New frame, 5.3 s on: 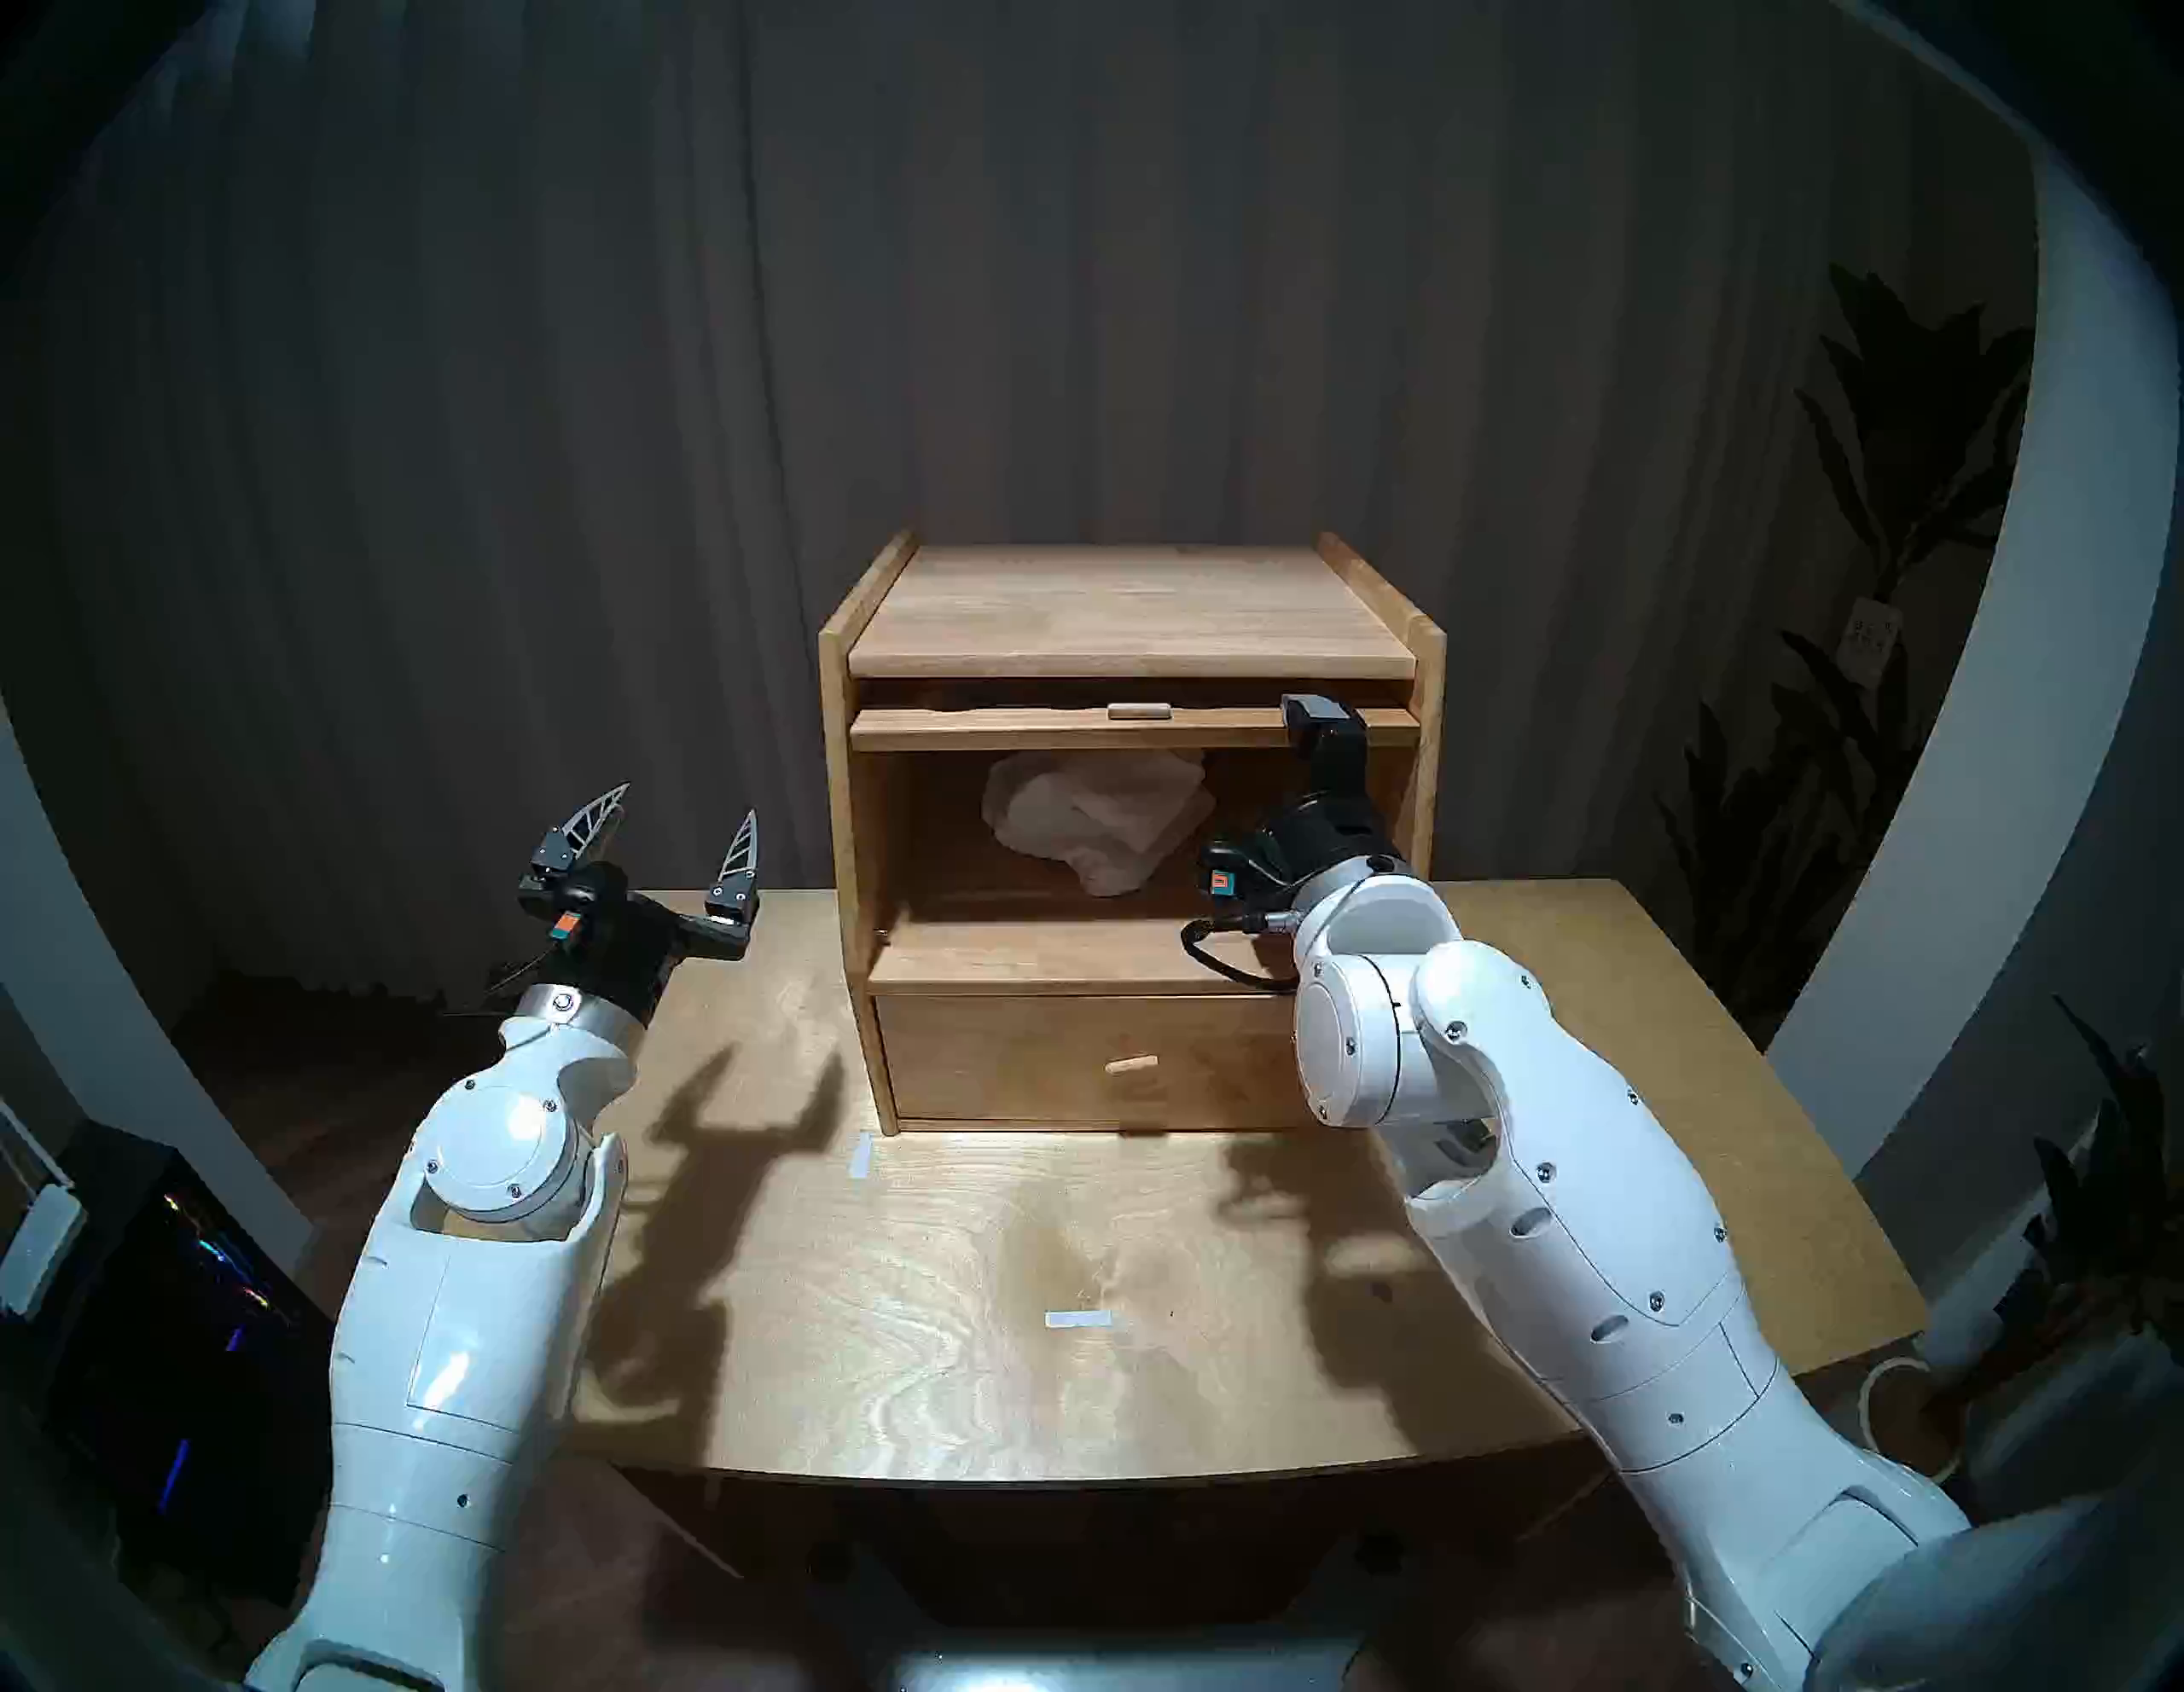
wooden cabinet door with ribbed window: [1133, 699] [1133, 699] [1133, 699] [1130, 703] [1133, 710] [1136, 717] [1135, 726] [1133, 735] [1133, 749] [1137, 765] [1143, 785]
robot's right gripper: [1285, 702]/[1260, 799] [1253, 689]/[1233, 786] [1241, 680]/[1236, 705] [1238, 690]/[1232, 715] [1257, 709]/[1250, 732] [1267, 728]/[1261, 746] [1268, 749]/[1261, 767] [1266, 763]/[1259, 781] [1289, 789]/[1282, 807] [1234, 795]/[1227, 813] [1271, 842]/[1263, 860]

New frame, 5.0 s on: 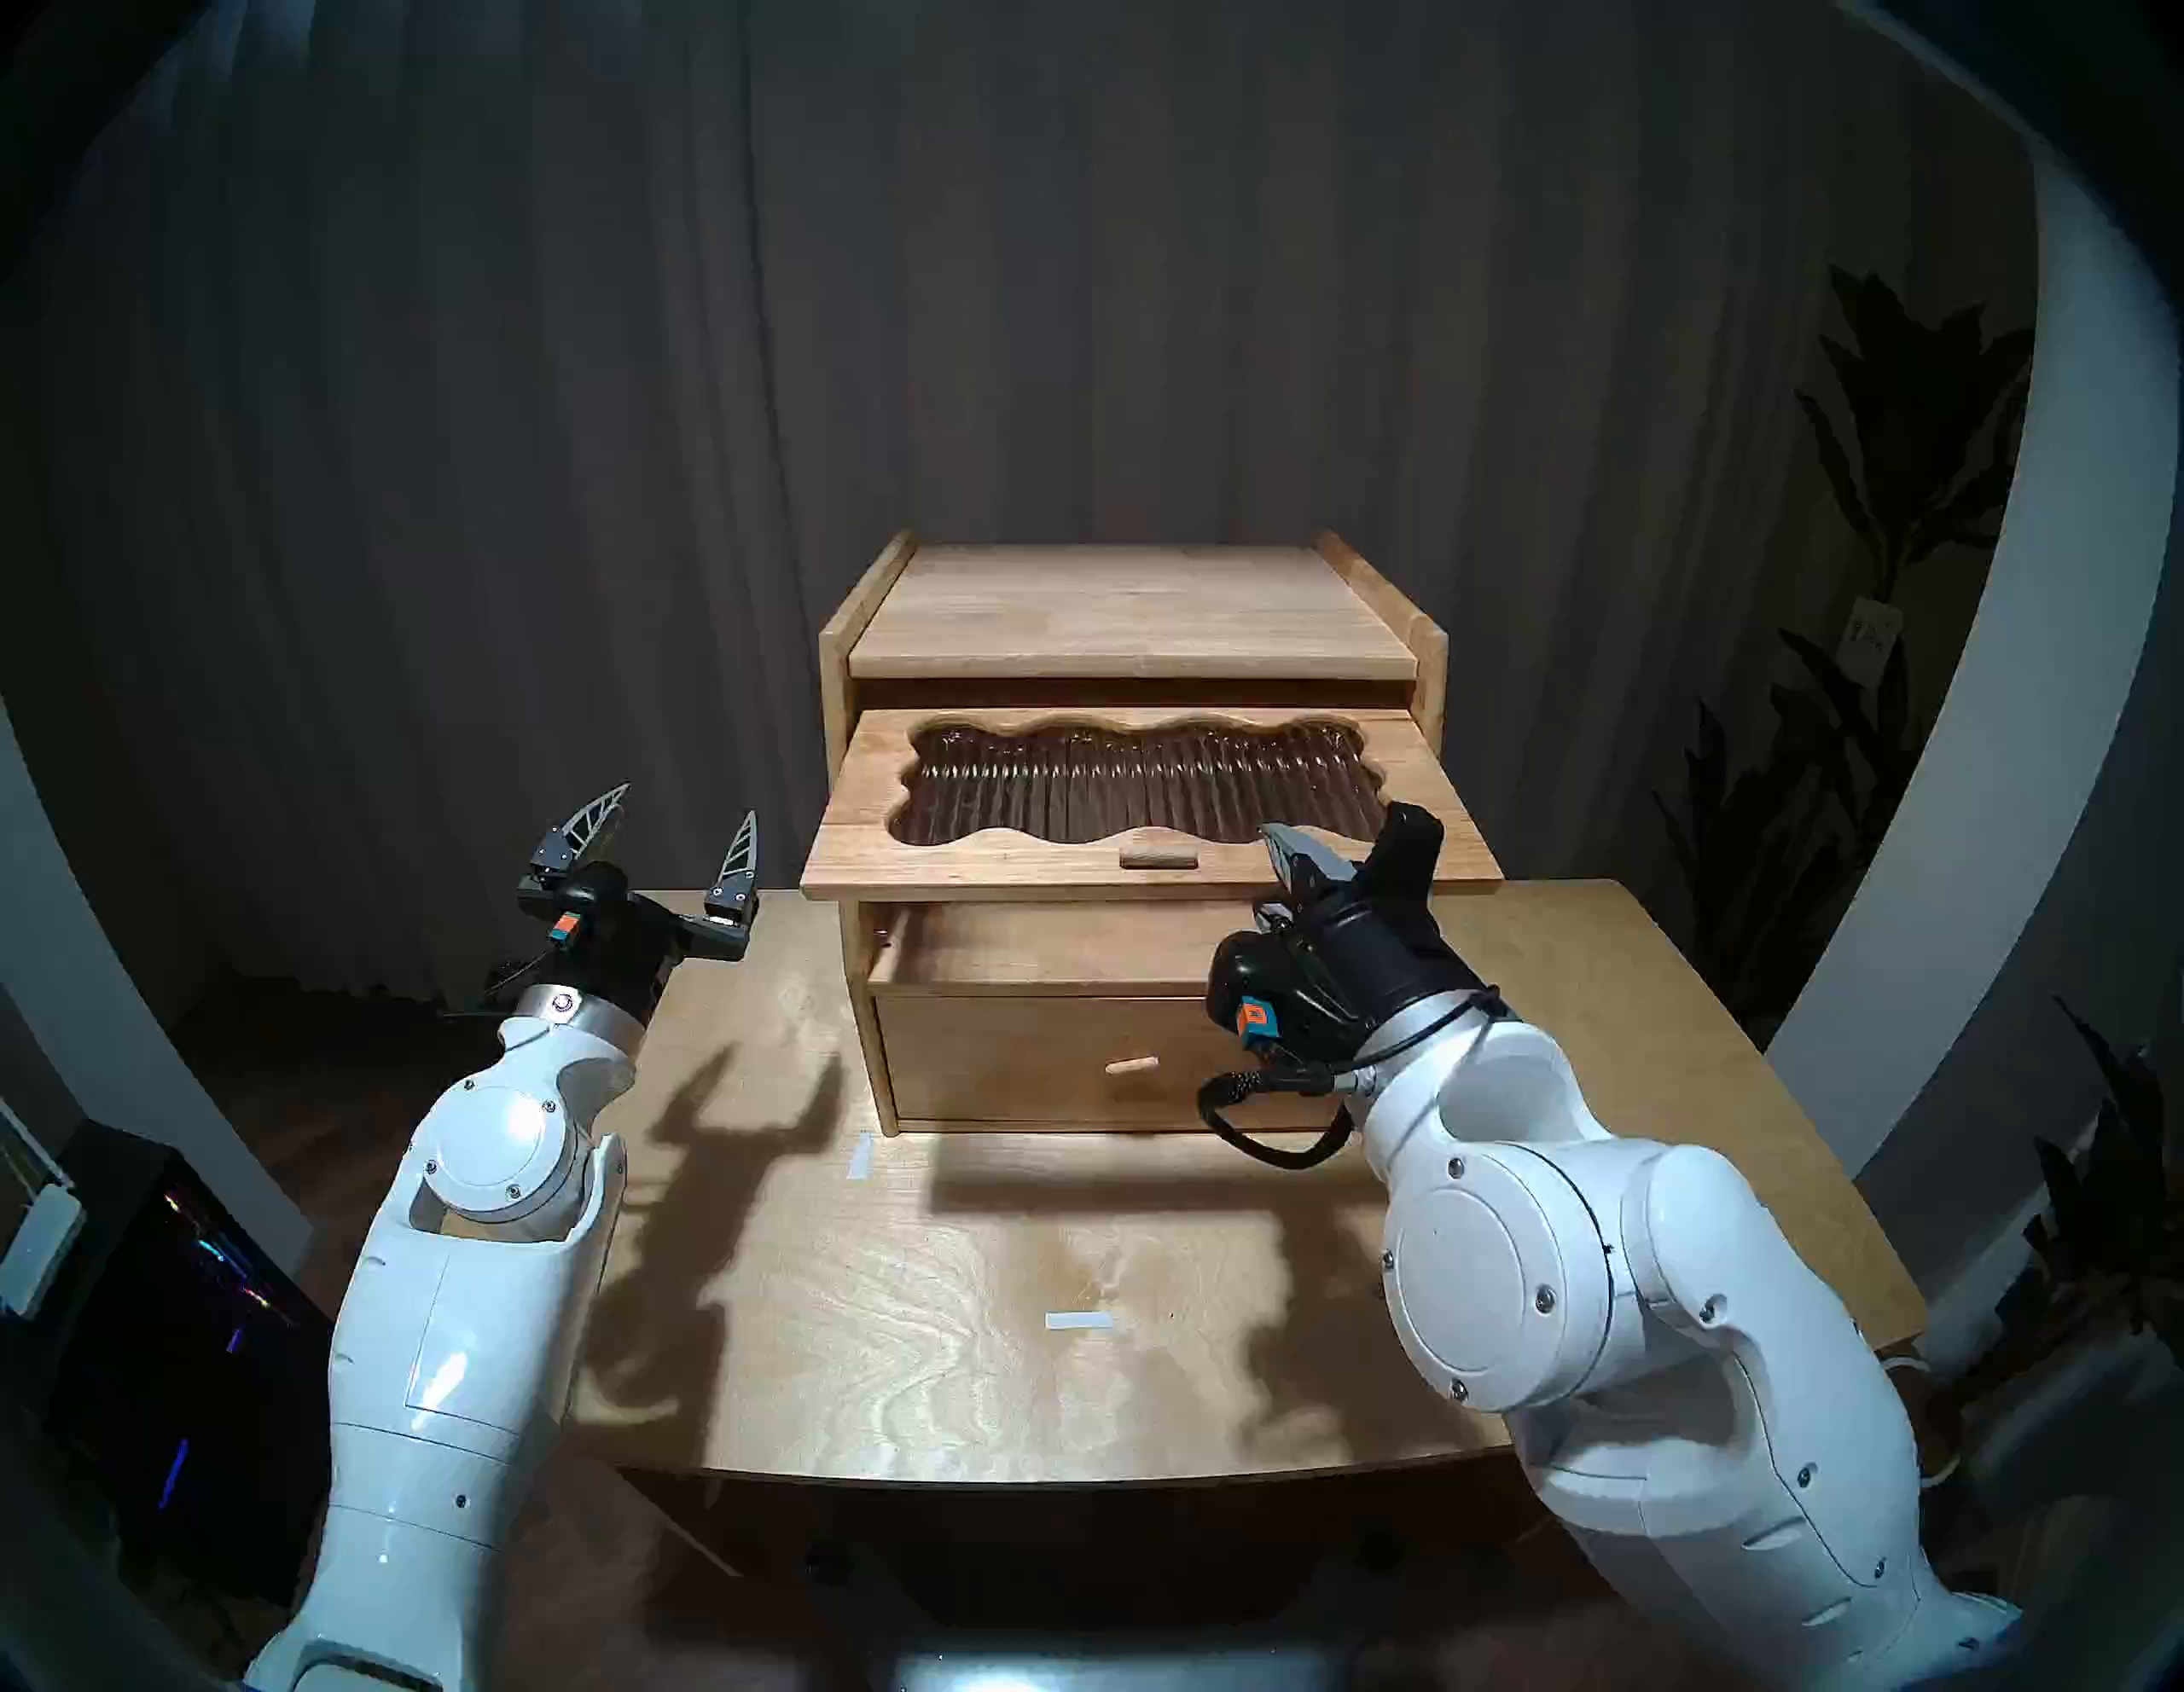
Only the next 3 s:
robot's right gripper: [1271, 842]/[1263, 860] [1260, 904]/[1251, 919] [1229, 897]/[1130, 997] [1484, 682]/[1348, 746] [1775, 645]/[1621, 661] [1863, 824]/[1737, 801] [1799, 821]/[1698, 786]

